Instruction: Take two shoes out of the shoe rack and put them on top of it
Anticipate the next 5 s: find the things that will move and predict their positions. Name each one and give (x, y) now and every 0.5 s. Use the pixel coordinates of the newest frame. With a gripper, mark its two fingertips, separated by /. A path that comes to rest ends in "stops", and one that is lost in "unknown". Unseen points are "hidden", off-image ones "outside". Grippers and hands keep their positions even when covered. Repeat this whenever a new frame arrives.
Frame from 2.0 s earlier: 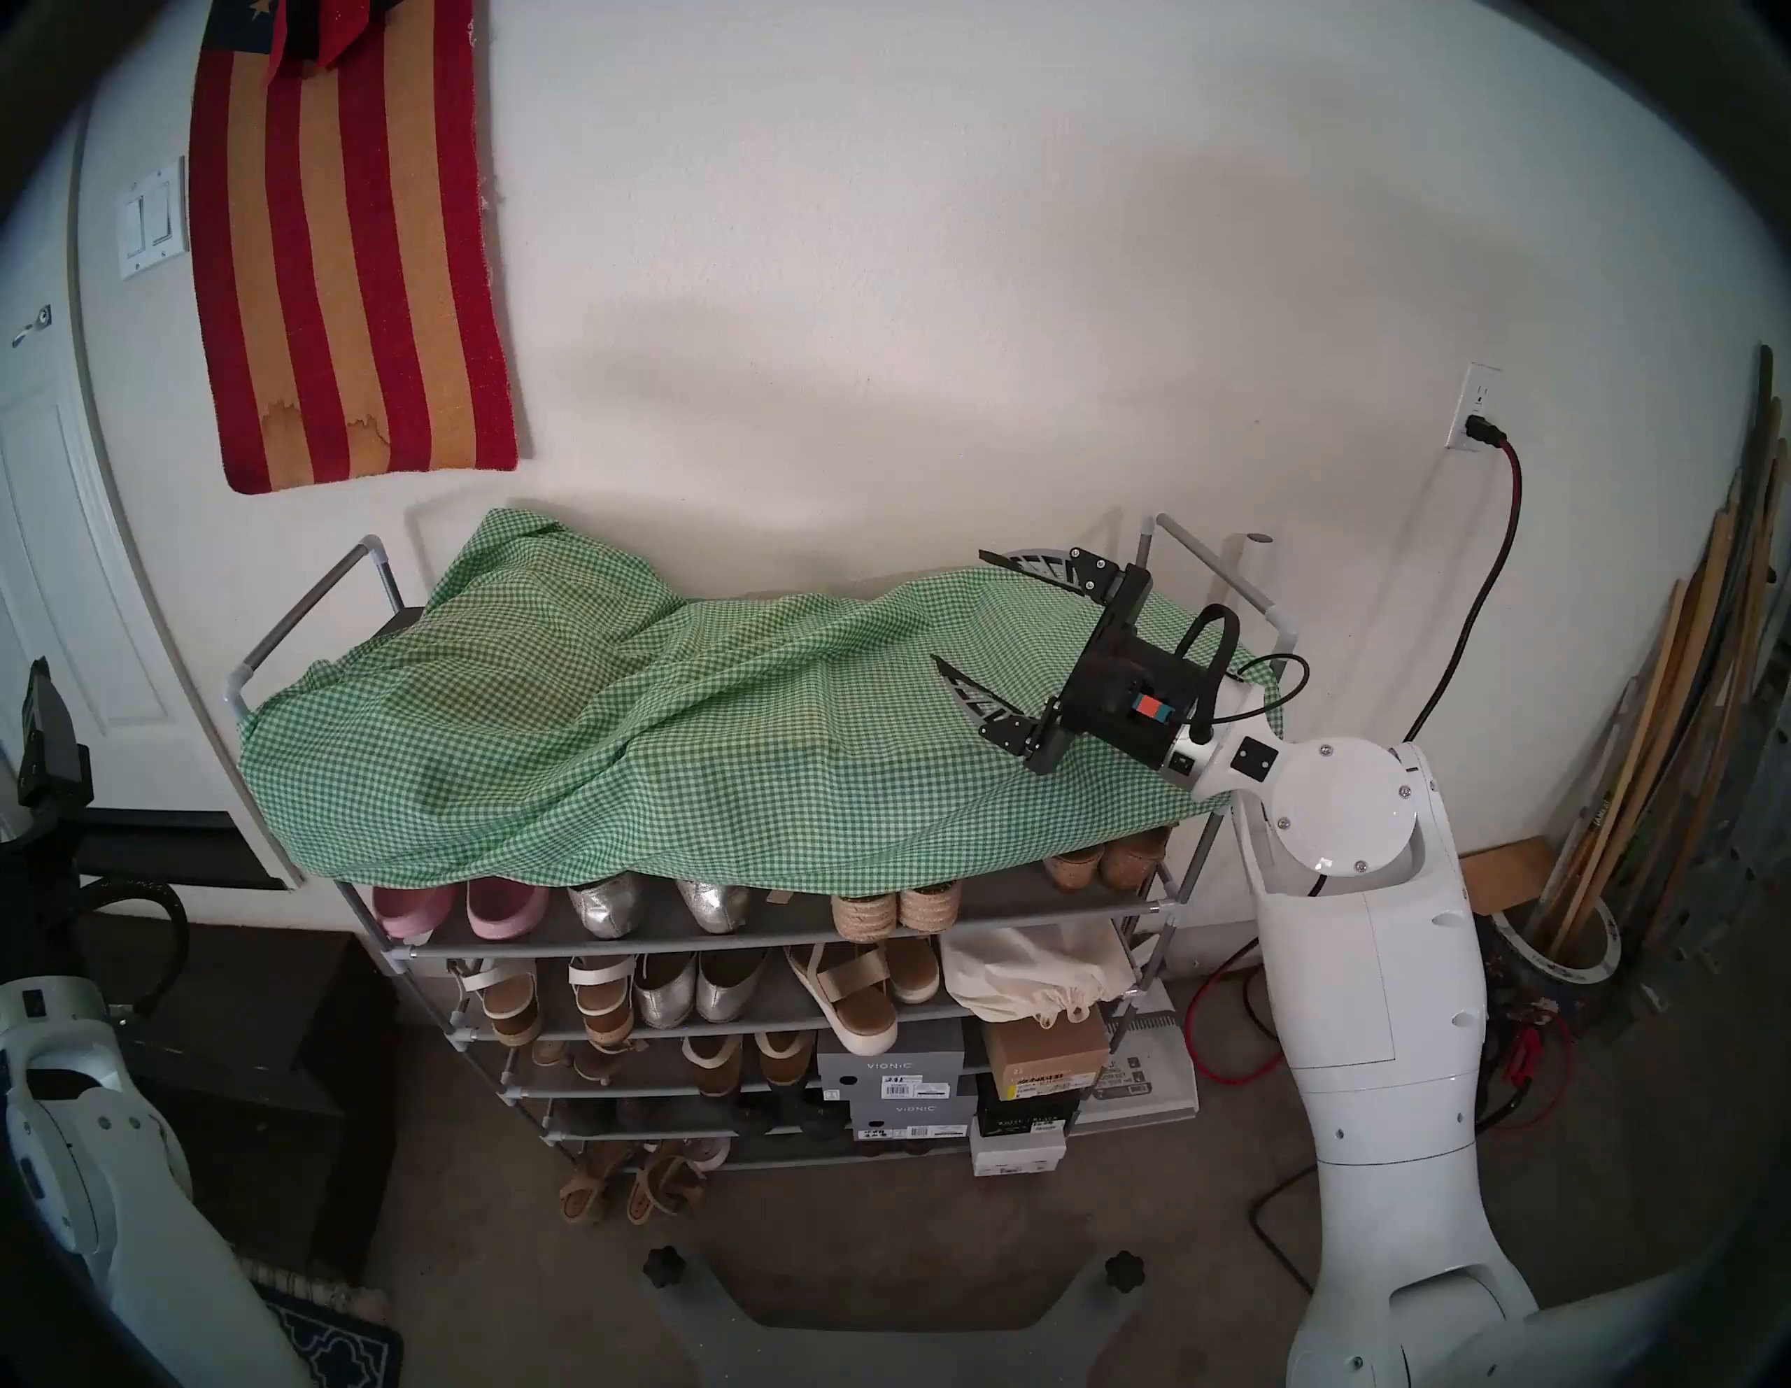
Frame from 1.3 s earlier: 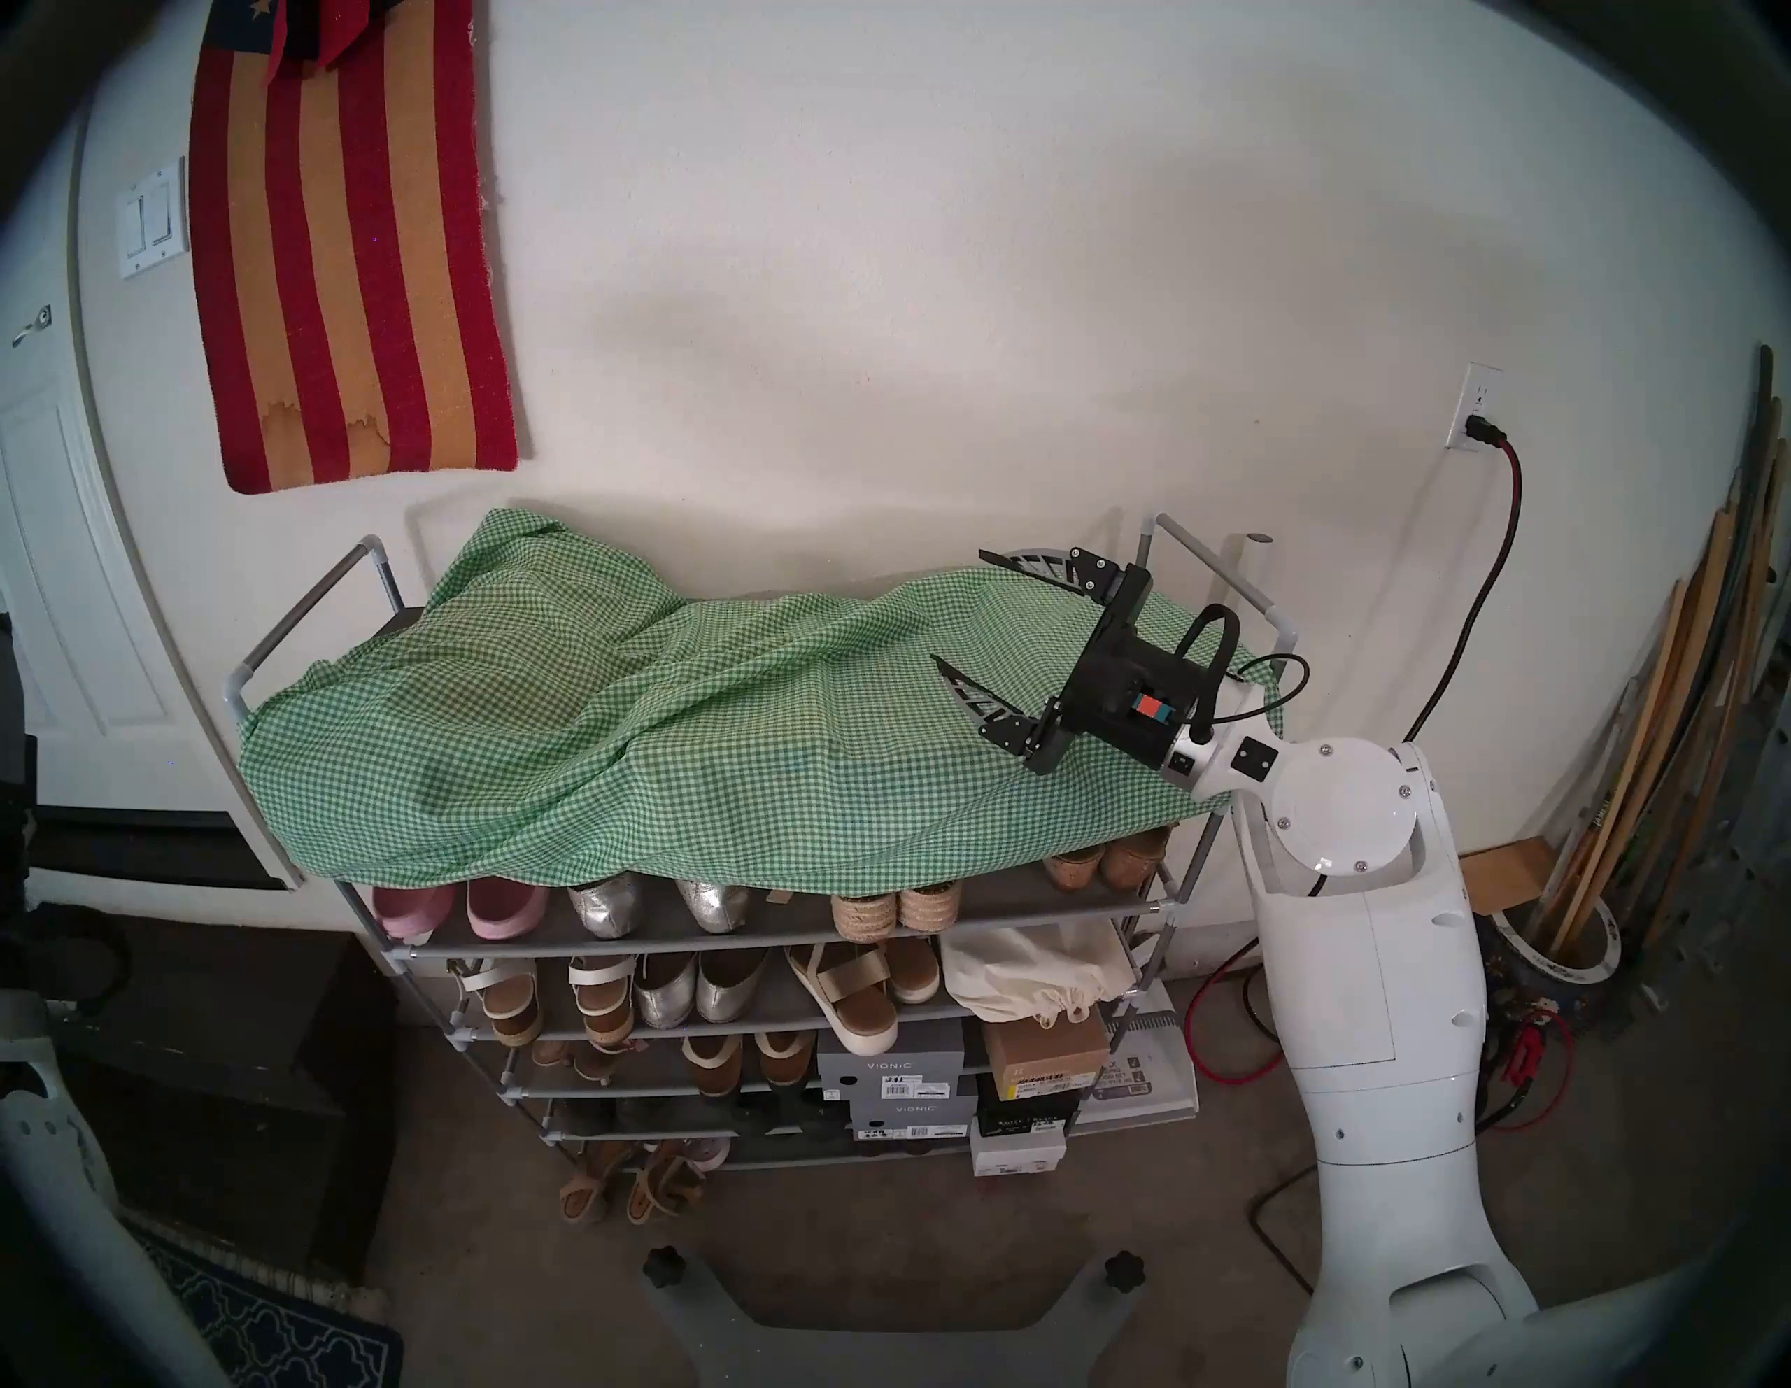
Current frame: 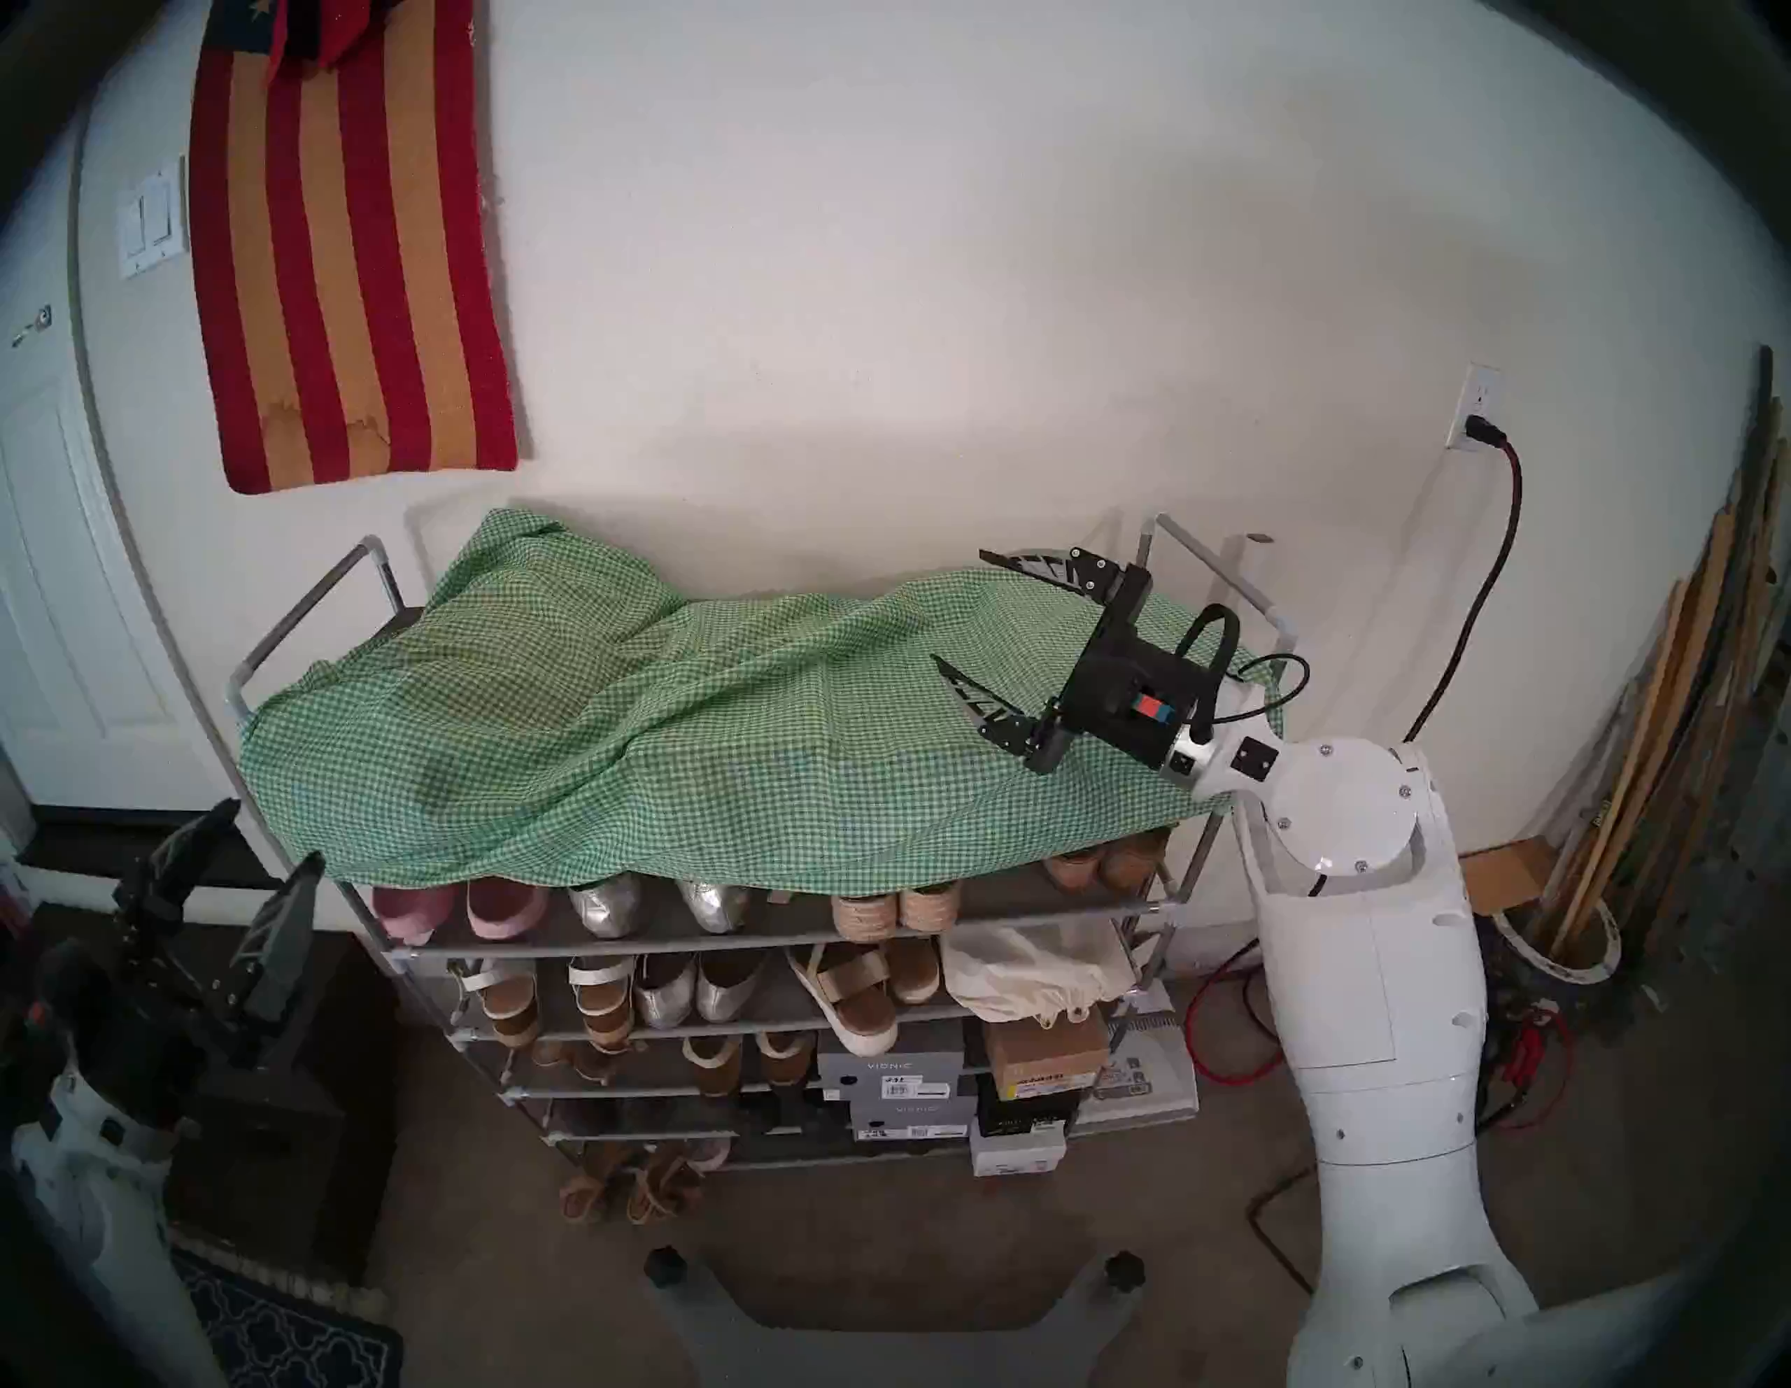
robot's left gripper: (228, 807)/(303, 854) (330, 860)/(410, 920) (333, 863)/(419, 917) (330, 840)/(418, 925) (514, 998)/(568, 1118) (606, 1119)/(635, 1228) (633, 1097)/(658, 1189) (592, 973)/(632, 1049) (561, 891)/(604, 961) (573, 862)/(612, 934) (592, 865)/(629, 934)

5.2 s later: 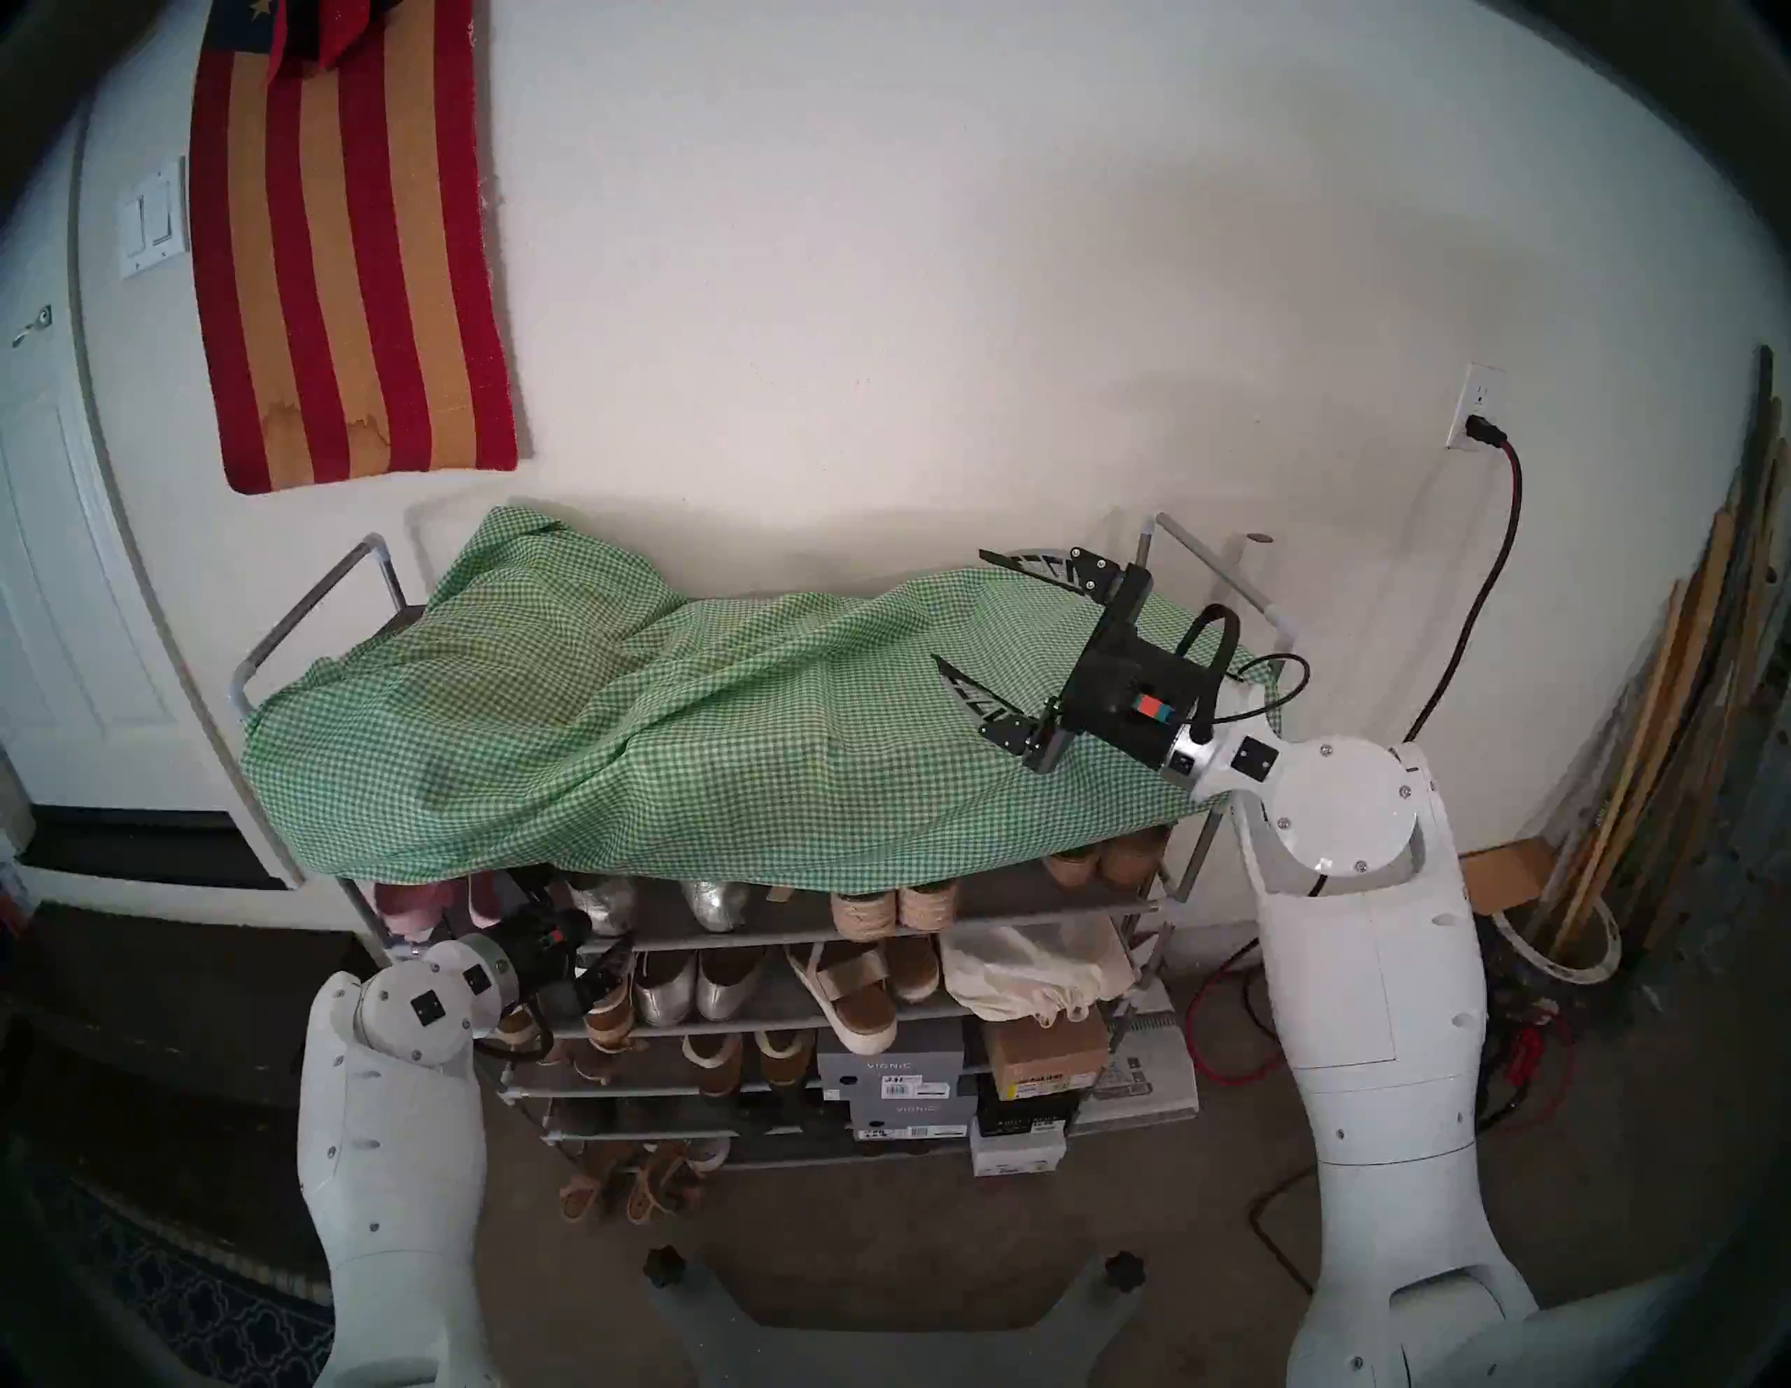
silver flat shoe: (610, 879) (610, 879) (610, 879) (609, 903) (602, 935) (544, 995) (487, 1055) (362, 1038) (243, 985) (266, 837) (390, 767)
robot's left gripper: (593, 865)/(630, 931) (633, 864)/(666, 929) (648, 911)/(653, 923) (662, 927)/(666, 937) (660, 975)/(662, 987) (615, 1031)/(618, 1043) (572, 1119)/(577, 1132) (458, 1155)/(463, 1169) (336, 1072)/(344, 1087) (311, 913)/(320, 932) (448, 815)/(455, 835)

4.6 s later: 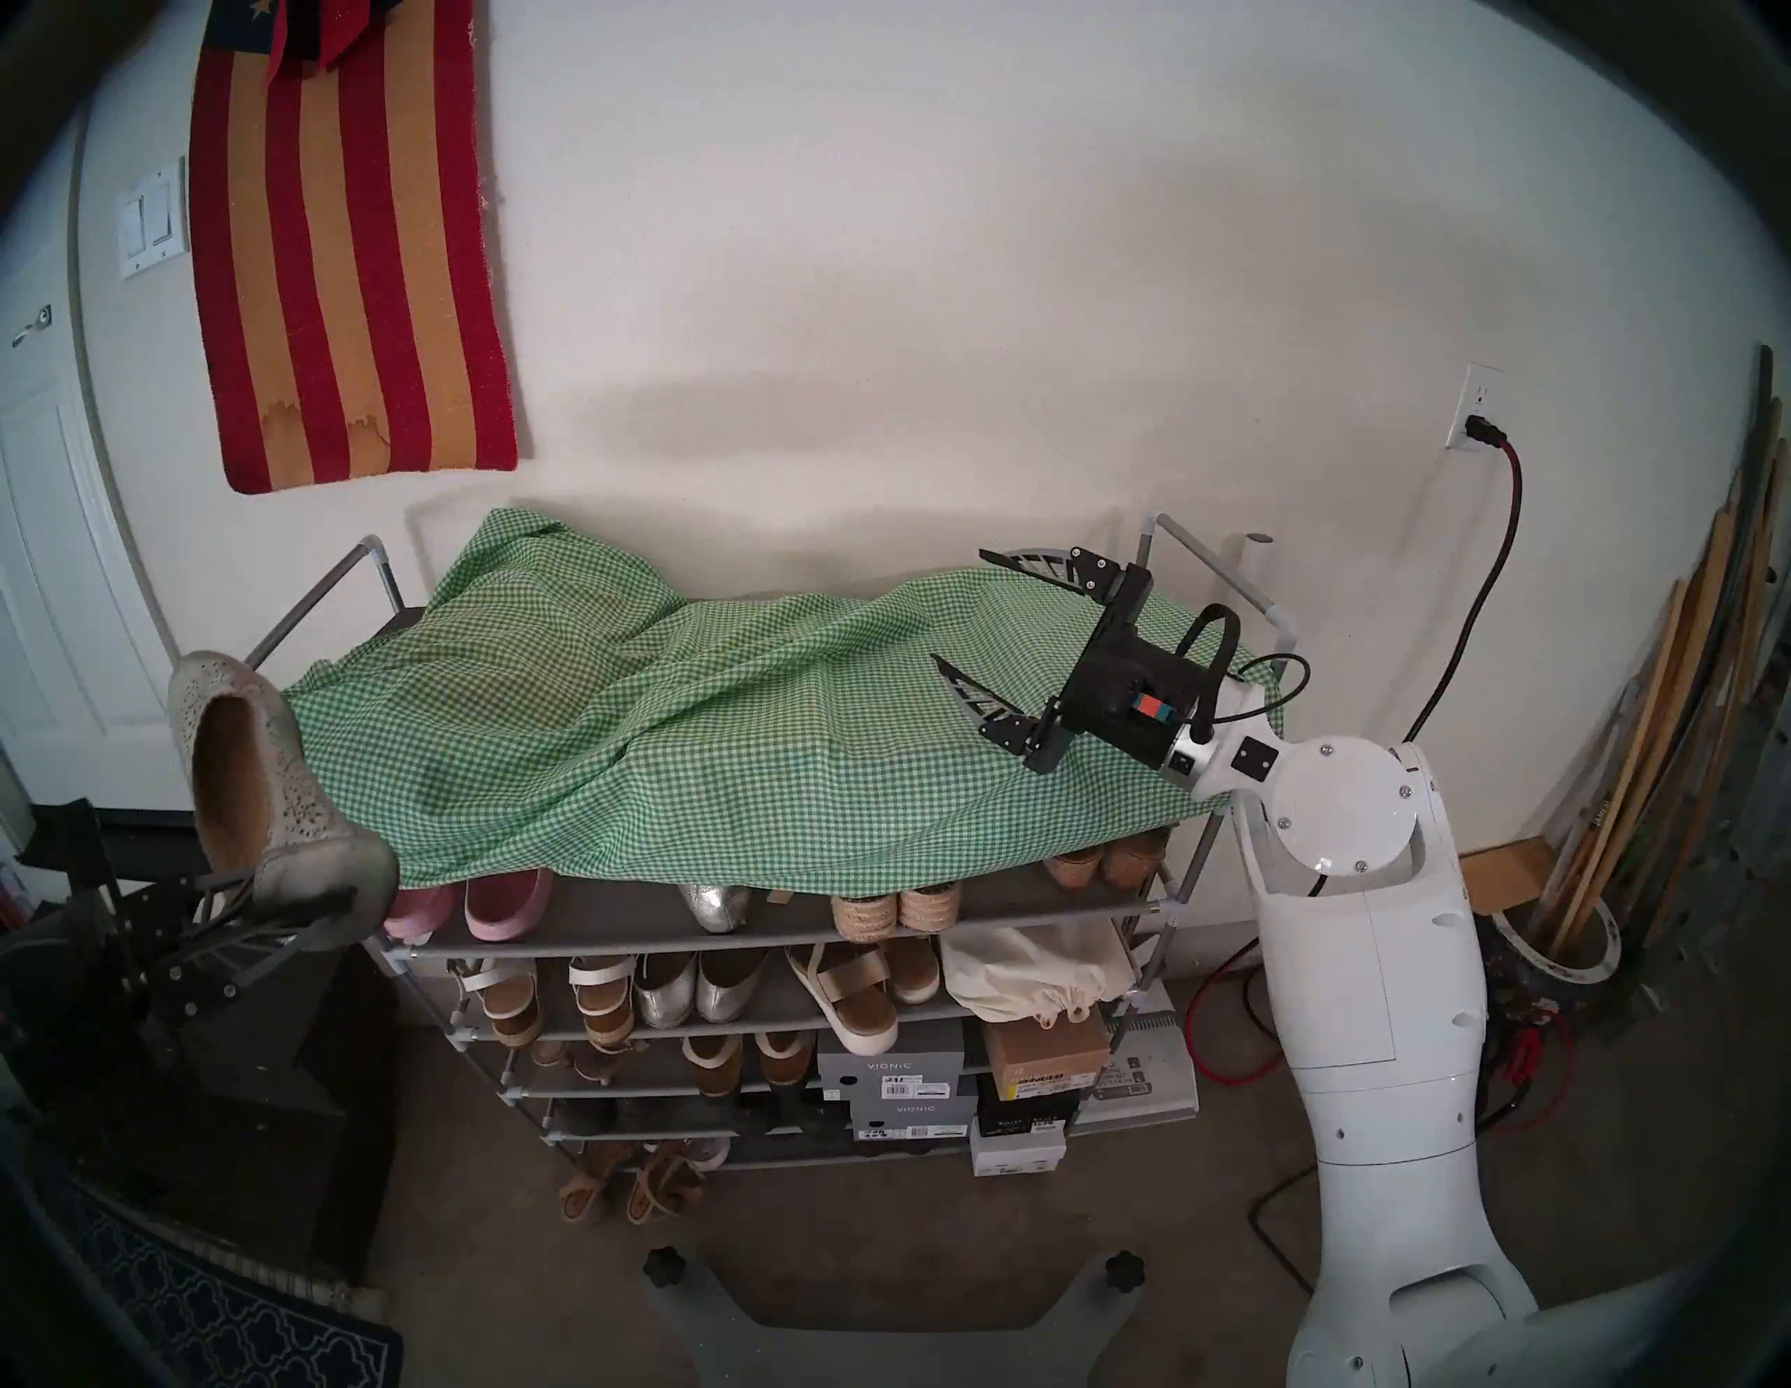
silver flat shoe: (274, 809) (419, 756) (547, 715) (635, 691) (690, 662) (722, 631) (749, 623) (776, 616) (791, 631) (782, 640) (774, 633)
robot's left gripper: (330, 883)/(340, 902) (475, 811)/(482, 830) (617, 778)/(623, 797) (721, 723)/(728, 739) (801, 672)/(809, 685) (833, 620)/(841, 631) (829, 586)/(838, 595) (865, 554)/(921, 636) (884, 602)/(923, 690) (786, 649)/(809, 739) (704, 469)/(758, 564)

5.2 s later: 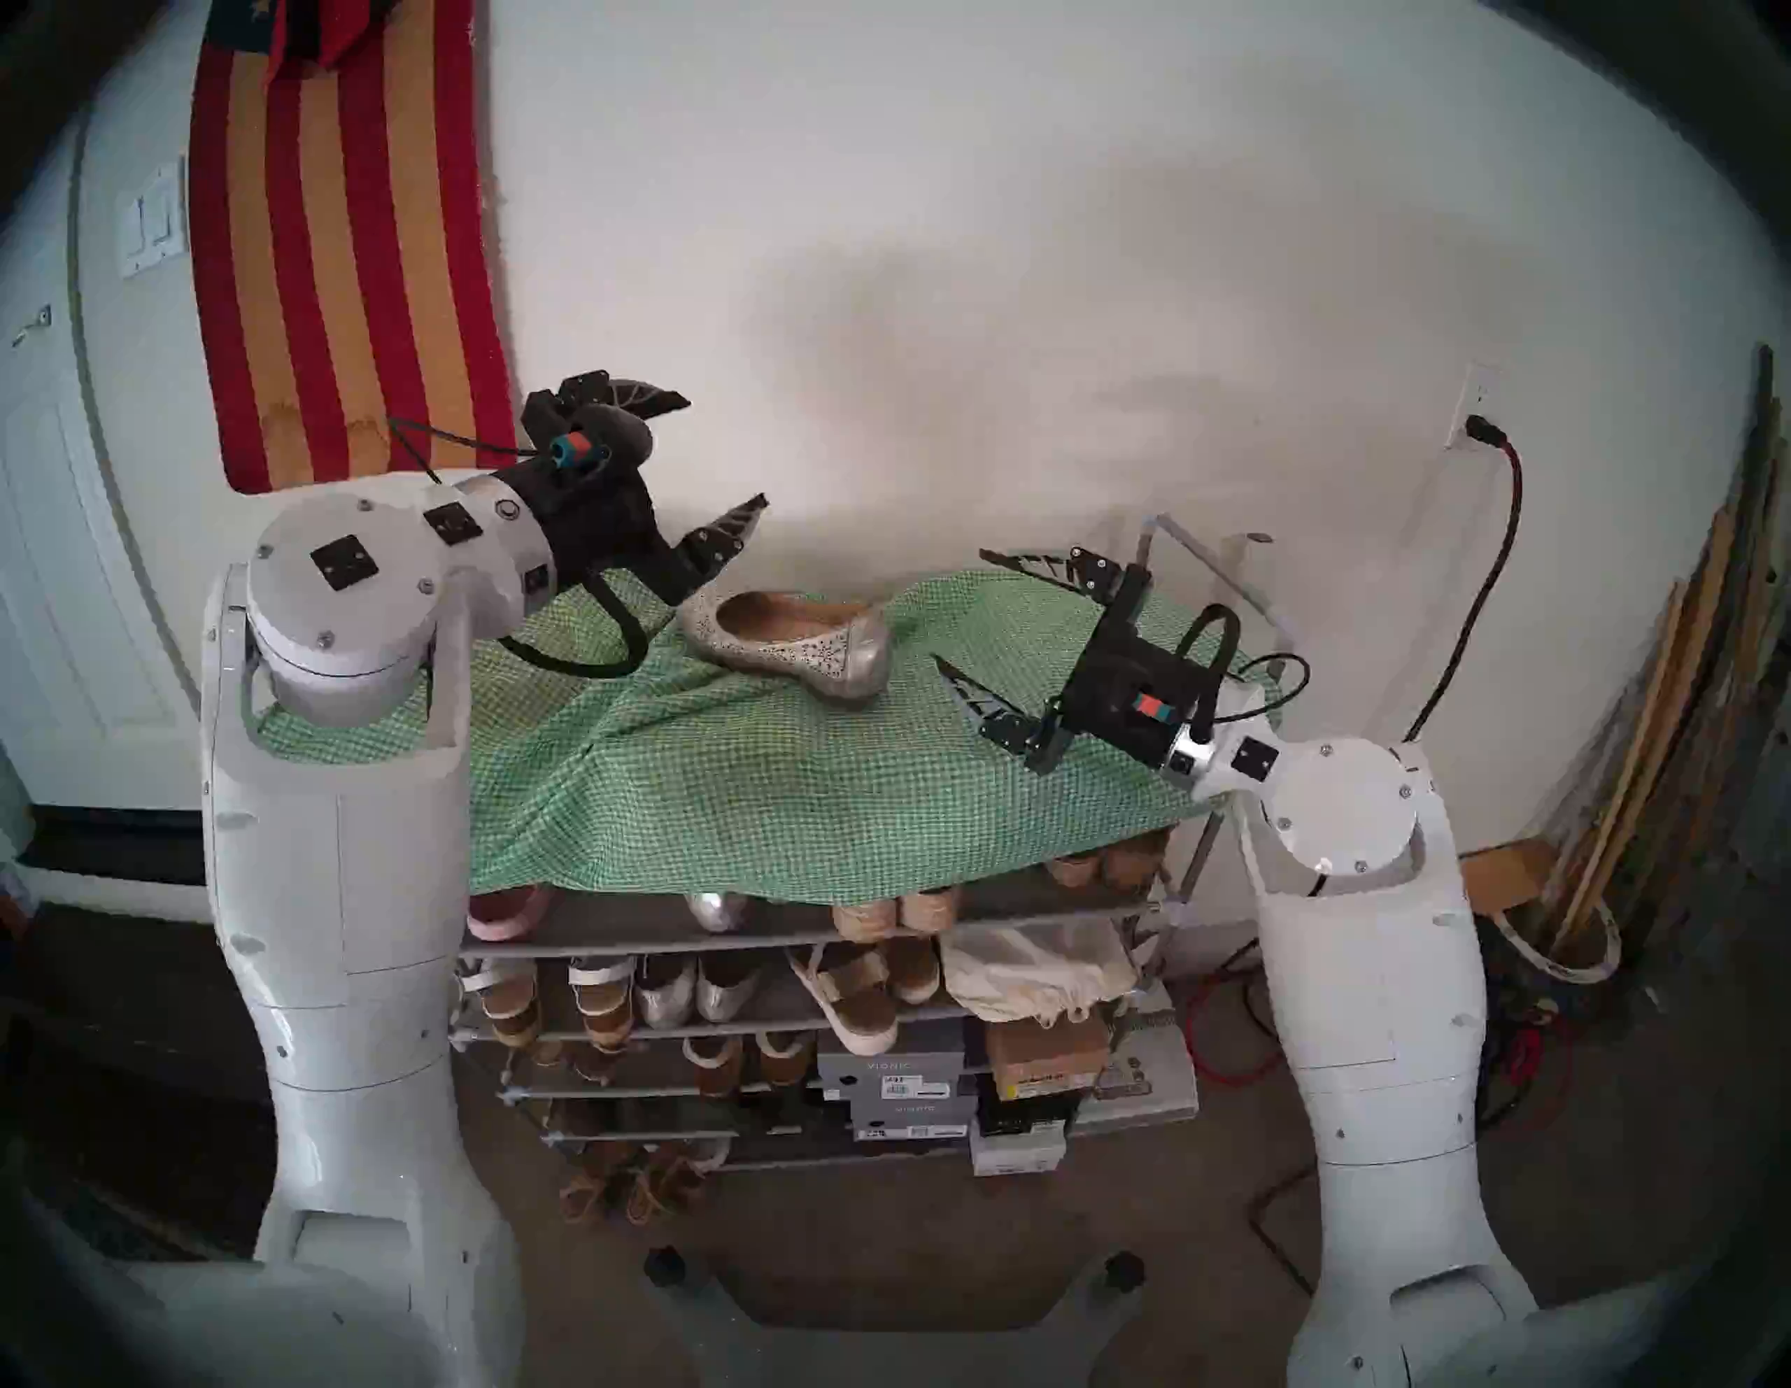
robot's left gripper: (688, 403)/(758, 496) (528, 300)/(638, 380) (372, 333)/(492, 409) (247, 357)/(359, 425) stops
robot's right gripper: (992, 556)/(941, 655) (992, 556)/(941, 655) (992, 556)/(941, 655) (992, 556)/(941, 655) (884, 586)/(841, 695) (709, 763)/(687, 882) (646, 896)/(645, 1022) (634, 1002)/(653, 1115) (646, 993)/(667, 1091) (651, 966)/(671, 1056) (679, 932)/(694, 1017)

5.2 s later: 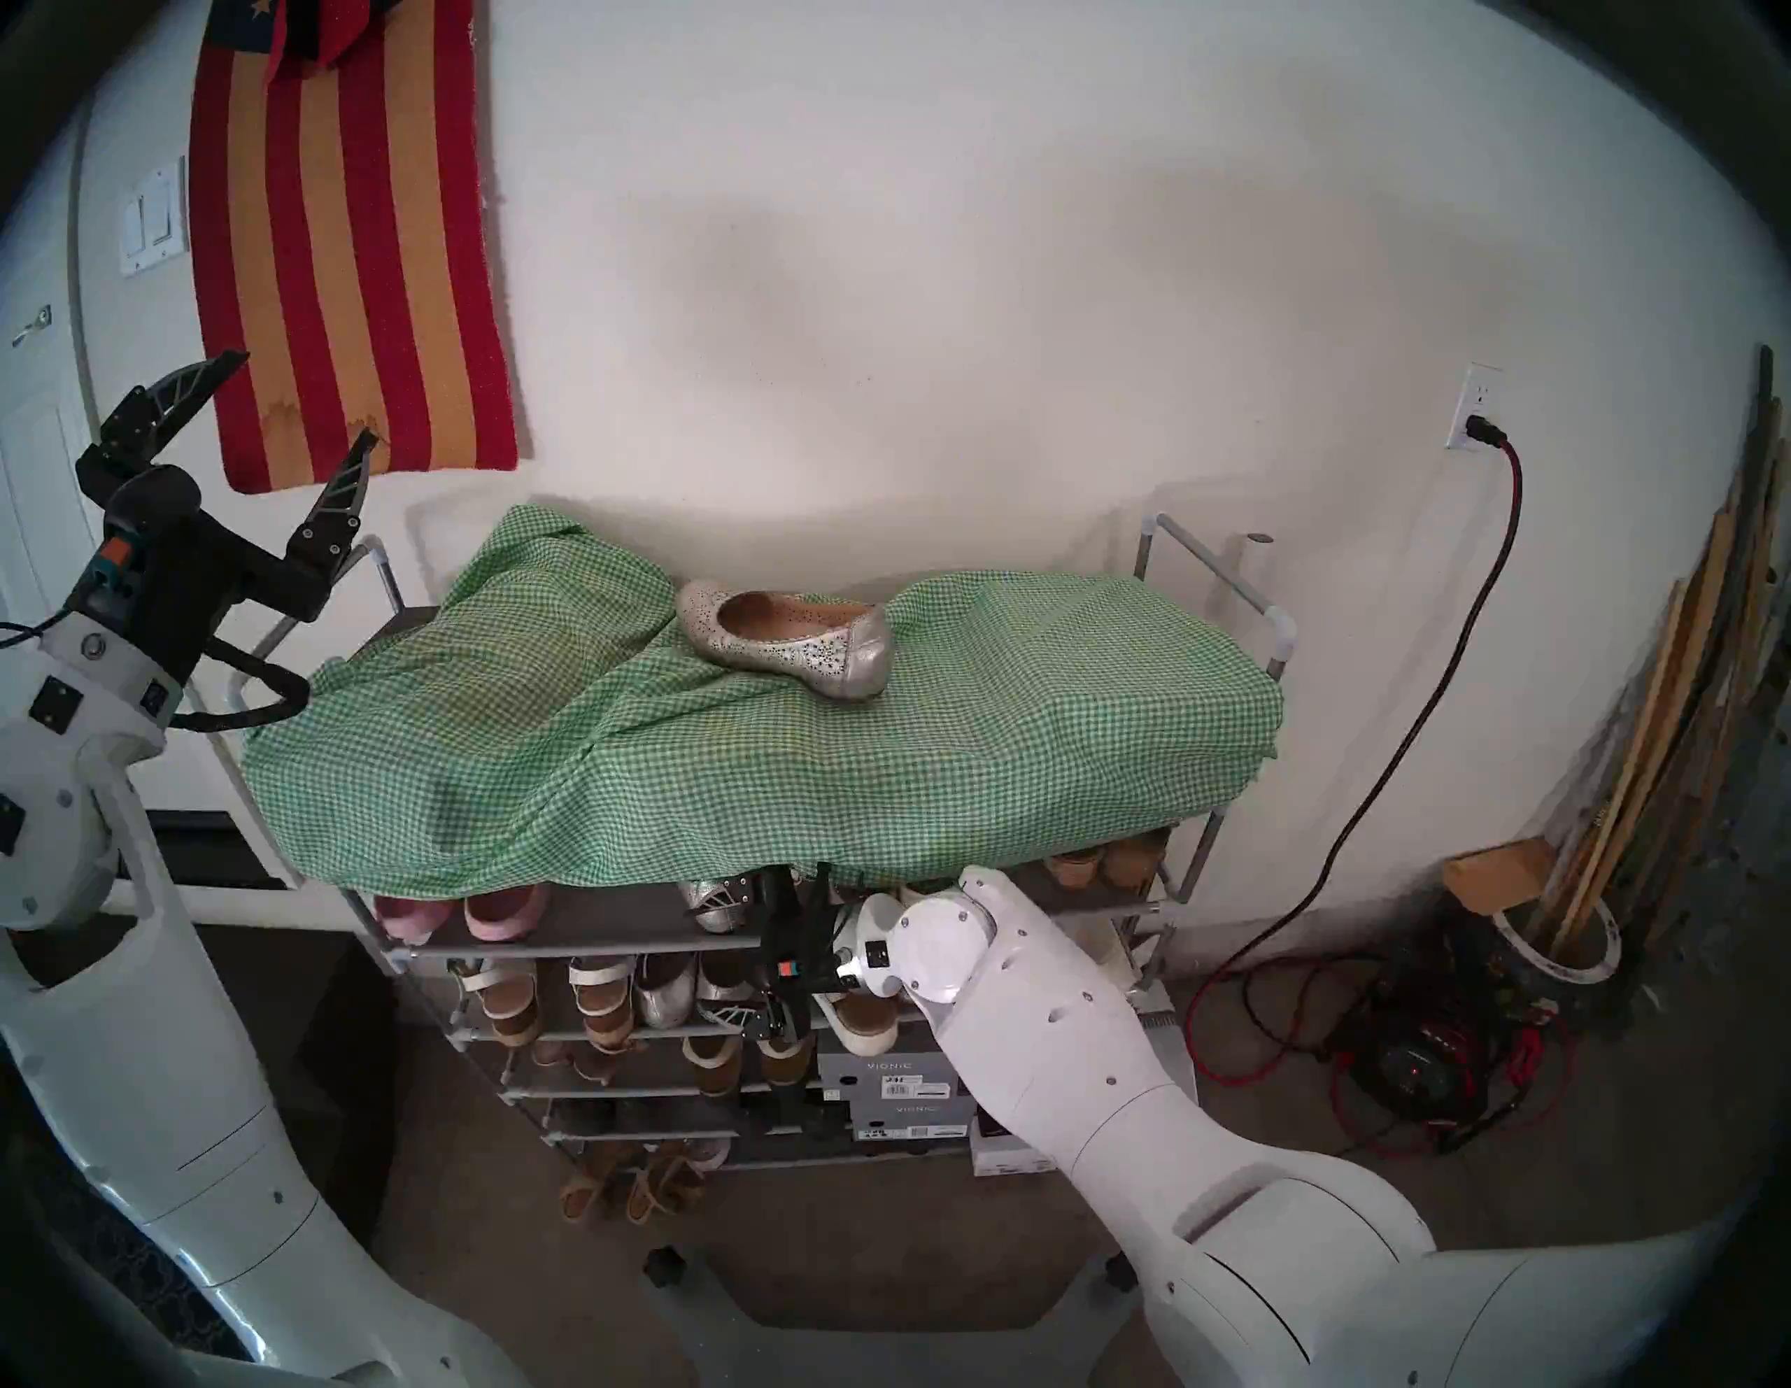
silver flat shoe: (786, 641) (786, 641) (786, 641) (786, 641) (786, 641) (785, 637) (782, 627) (781, 614) stops
silver flat shoe: (719, 879) (719, 879) (719, 872) (718, 869) (716, 870) (716, 869) (714, 866) (714, 865) (718, 867) (719, 870) (682, 893)
robot's right gripper: (688, 916)/(700, 1000) (707, 890)/(712, 969) (709, 875)/(709, 953) (701, 837)/(696, 915) (691, 839)/(687, 920) (699, 839)/(694, 918) (707, 840)/(704, 917) (709, 843)/(714, 920) (708, 860)/(719, 936) (704, 895)/(705, 898) (677, 901)/(677, 904)

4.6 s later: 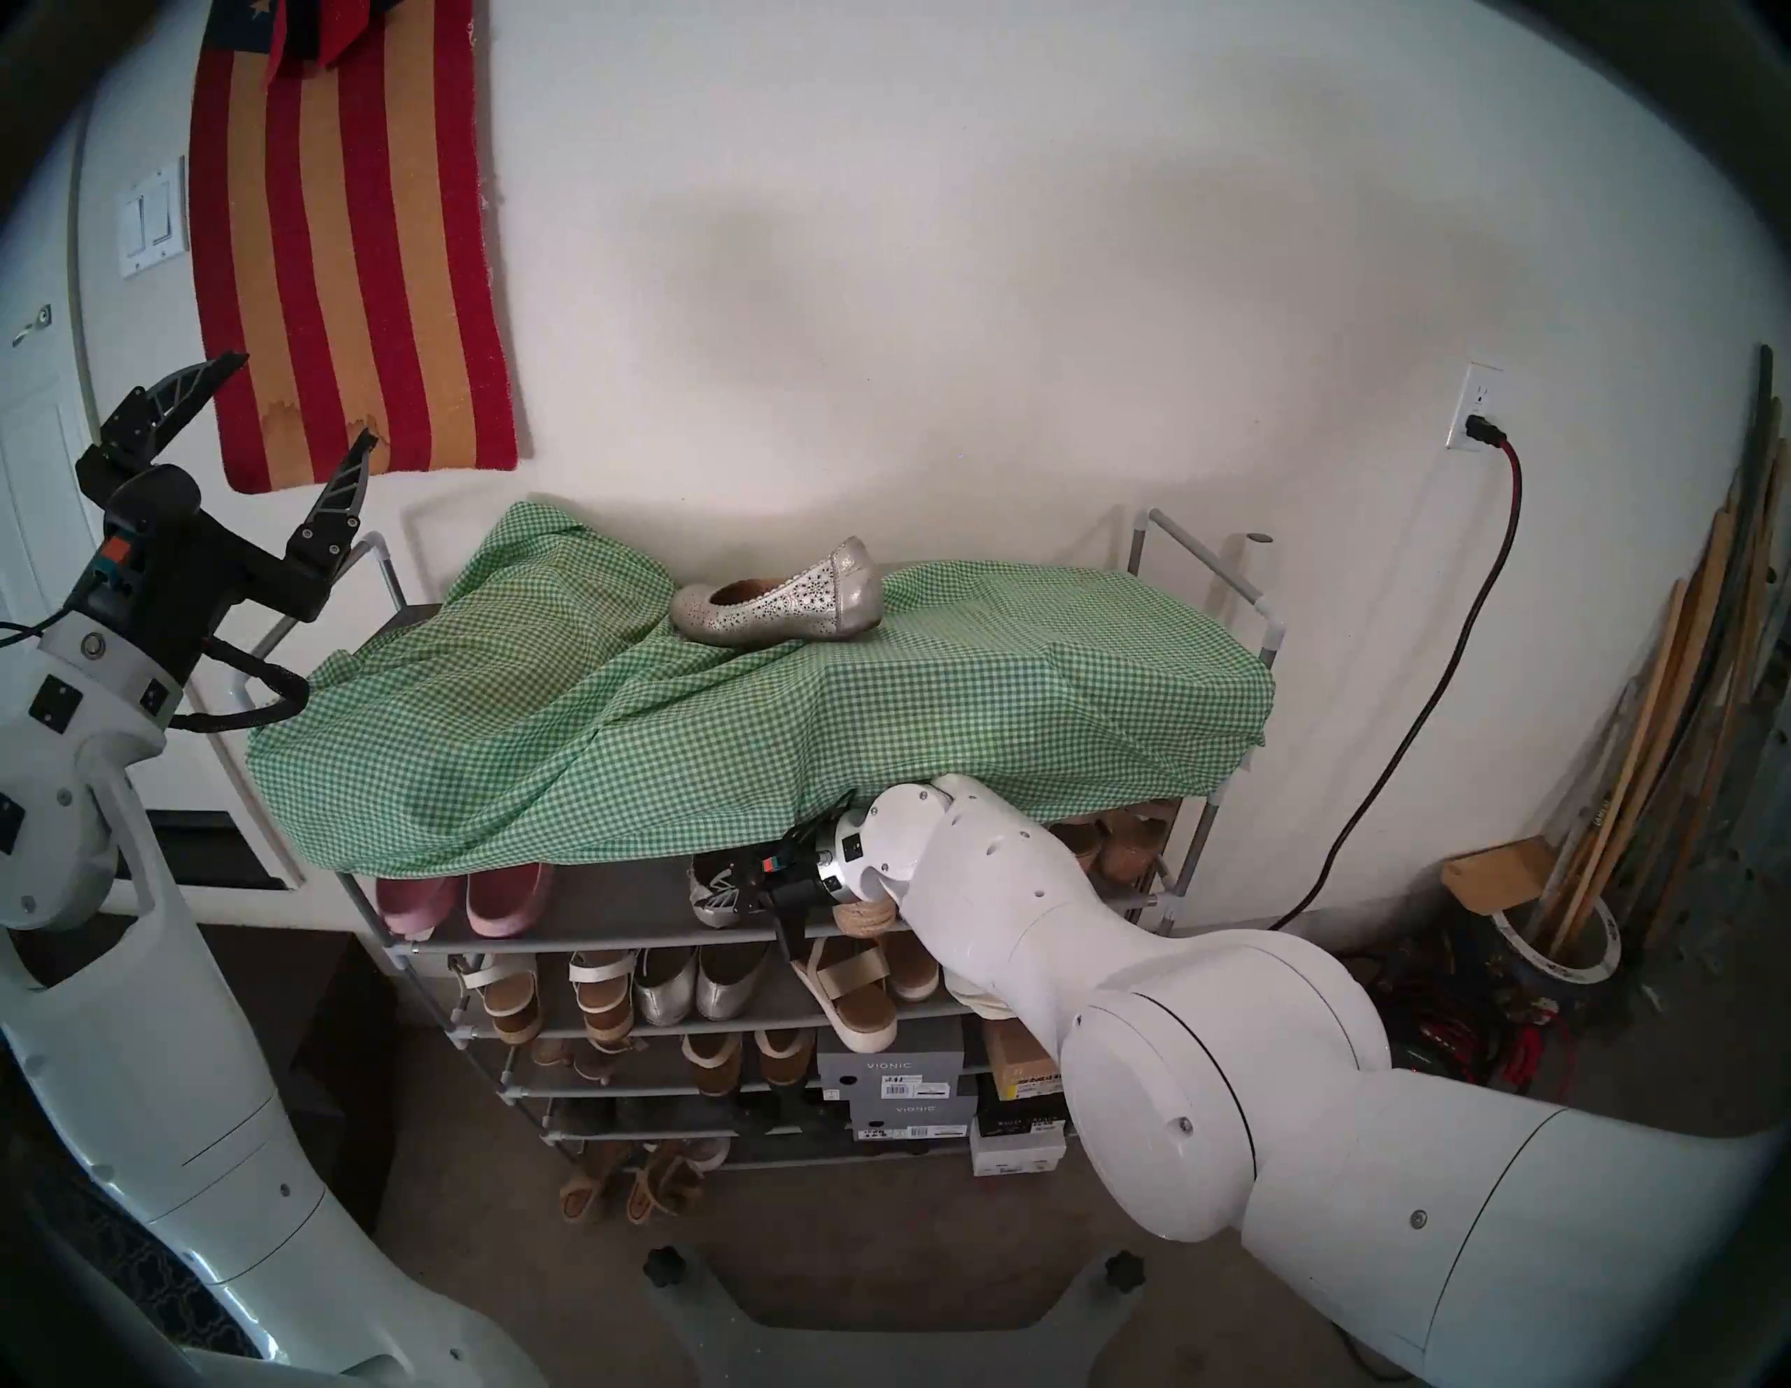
silver flat shoe: (719, 870) (673, 898) (624, 924) (572, 941) (547, 949) (533, 943) (518, 944) (519, 941) (530, 909) (517, 897) (498, 943)
robot's right gripper: (701, 894)/(701, 897) (667, 908)/(668, 911) (586, 930)/(586, 934) (533, 954)/(534, 957) (511, 965)/(512, 969) (501, 940)/(502, 943) (479, 944)/(480, 948) (478, 946)/(479, 950) (509, 906)/(510, 910) (495, 868)/(495, 872) (470, 932)/(470, 936)

